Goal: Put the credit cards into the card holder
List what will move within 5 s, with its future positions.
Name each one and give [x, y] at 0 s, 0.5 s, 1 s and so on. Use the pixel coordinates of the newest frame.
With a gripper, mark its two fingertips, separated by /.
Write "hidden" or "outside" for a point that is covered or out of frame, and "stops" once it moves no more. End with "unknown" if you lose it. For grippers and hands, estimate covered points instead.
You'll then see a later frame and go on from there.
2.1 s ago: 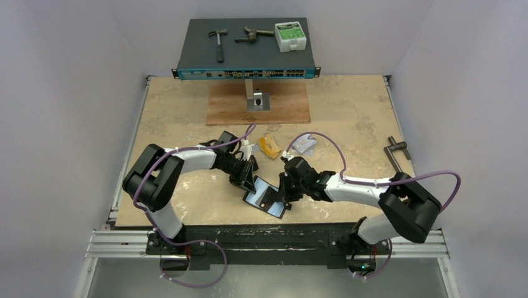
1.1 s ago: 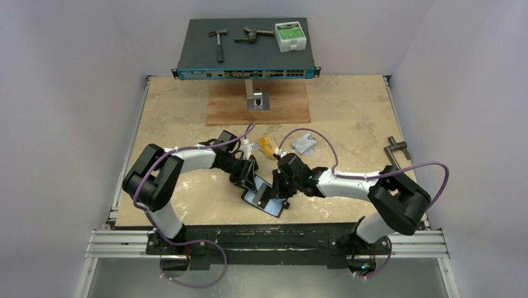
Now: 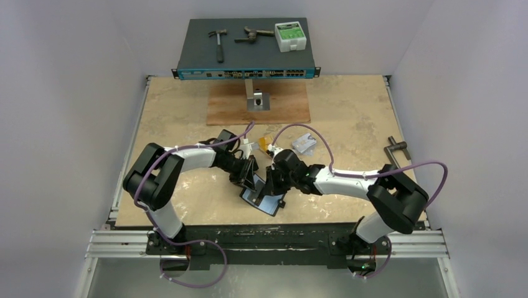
robot's left gripper: [255, 190]/[256, 190] [252, 190]/[254, 190] [253, 188]/[255, 187] [249, 186]/[253, 185] [239, 168]/[243, 171] [233, 183]/[233, 191] [240, 184]/[239, 191] [244, 189]/[243, 196] [245, 199]/[243, 205] [235, 195]/[235, 202] [226, 194]/[226, 200]
robot's right gripper: [263, 193]/[264, 192] [267, 197]/[267, 197] [264, 195]/[265, 195] [260, 192]/[261, 192] [264, 195]/[265, 194] [271, 196]/[272, 195] [280, 198]/[285, 197] [283, 202]/[287, 200] [290, 193]/[291, 192] [276, 196]/[289, 191] [279, 210]/[289, 206]

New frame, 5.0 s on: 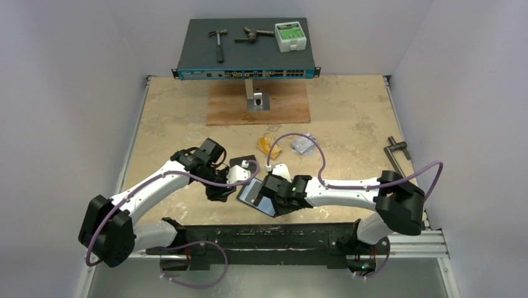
open black card holder: [259, 198] [265, 198] [270, 198] stops
robot's left gripper: [226, 194]/[226, 201] [226, 195]/[226, 201] [233, 186]/[231, 192] [243, 204]/[240, 208] [249, 207]/[246, 210] [250, 208]/[249, 209] stops
robot's right gripper: [280, 209]/[290, 205] [294, 194]/[295, 194] [287, 182]/[294, 181] [272, 188]/[274, 188] [268, 191]/[272, 190] [266, 192]/[270, 192] [265, 193]/[270, 192] [266, 193]/[272, 192] [266, 194]/[272, 193] [262, 198]/[268, 196] [260, 201]/[268, 198]

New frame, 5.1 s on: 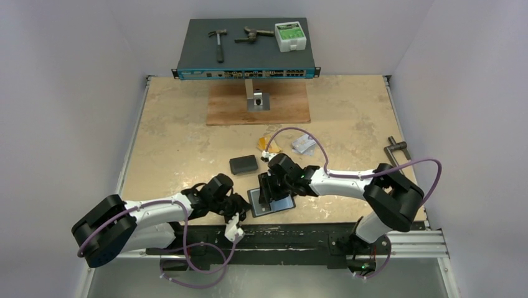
robot's left gripper: [252, 207]/[251, 208] [250, 205]/[249, 206] [249, 178]/[247, 185] [244, 152]/[244, 161] [250, 145]/[251, 154] [261, 136]/[261, 145] [264, 133]/[265, 141] stops
robot's right gripper: [260, 201]/[268, 198] [261, 183]/[270, 181] [278, 149]/[295, 150] [262, 133]/[279, 131] [262, 140]/[278, 137] [267, 140]/[278, 139] [270, 139]/[283, 138] [273, 141]/[281, 140] [277, 139]/[285, 139] [279, 142]/[283, 141] [270, 146]/[282, 145]

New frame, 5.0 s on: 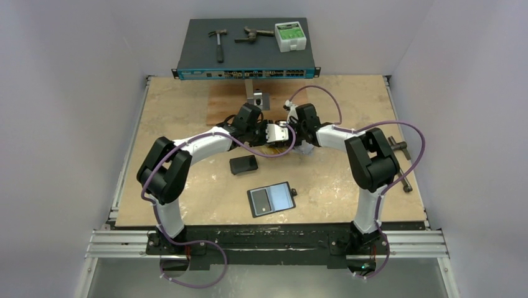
gold credit card: [277, 147] [277, 147] [276, 147] [277, 146] [277, 149] [272, 149] [269, 150] [268, 152] stops
robot's left gripper: [264, 132]/[265, 140] [265, 131]/[266, 139] [265, 132]/[266, 140] [265, 133]/[266, 140] [264, 131]/[268, 141] [259, 134]/[265, 148] [261, 141]/[262, 144] [260, 144]/[260, 145] [260, 140]/[261, 144] [258, 143]/[259, 147] [258, 148]/[258, 148]
robot's right gripper: [270, 146]/[282, 144] [272, 148]/[280, 146] [278, 142]/[280, 142] [282, 140]/[283, 140] [283, 142]/[284, 141] [275, 148]/[276, 147] [271, 146]/[271, 146] [270, 148]/[271, 148] [268, 152]/[268, 152] stops

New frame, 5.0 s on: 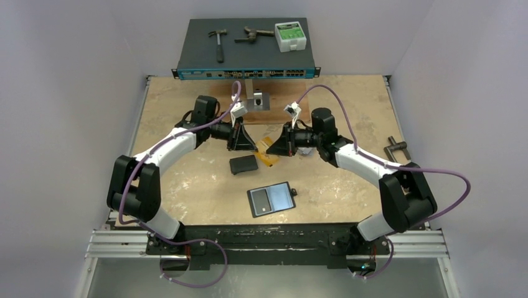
gold credit card: [266, 155] [263, 151] [262, 145] stops
robot's left gripper: [258, 148]/[258, 149] [255, 146]/[255, 147] [251, 140]/[251, 140] stops
robot's right gripper: [266, 151]/[267, 150] [265, 154]/[268, 151] [271, 153]/[273, 149] [272, 149]/[273, 147] [272, 151]/[273, 150] [272, 151]/[273, 150] [274, 152]/[274, 152] [275, 155]/[276, 154] [276, 151]/[278, 148] [277, 146]/[277, 144] [276, 145]/[277, 145]

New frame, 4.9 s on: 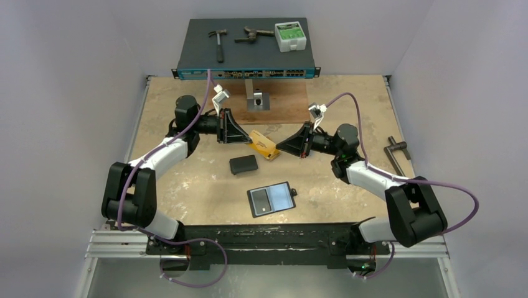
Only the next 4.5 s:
robot's left gripper: [251, 139]/[251, 140] [251, 139]/[251, 140] [252, 136]/[252, 136] [251, 139]/[251, 139] [252, 138]/[252, 138] [252, 137]/[253, 138] [253, 136]/[253, 136] [263, 130]/[263, 130] [263, 132]/[265, 133] [249, 130]/[255, 133]
robot's right gripper: [276, 145]/[277, 145] [275, 148]/[275, 148] [269, 157]/[269, 155] [272, 141]/[273, 135] [270, 140]/[271, 138] [269, 142]/[269, 141] [268, 143]/[268, 143] [274, 138]/[274, 138] [275, 141]/[276, 141] [278, 141]/[279, 141]

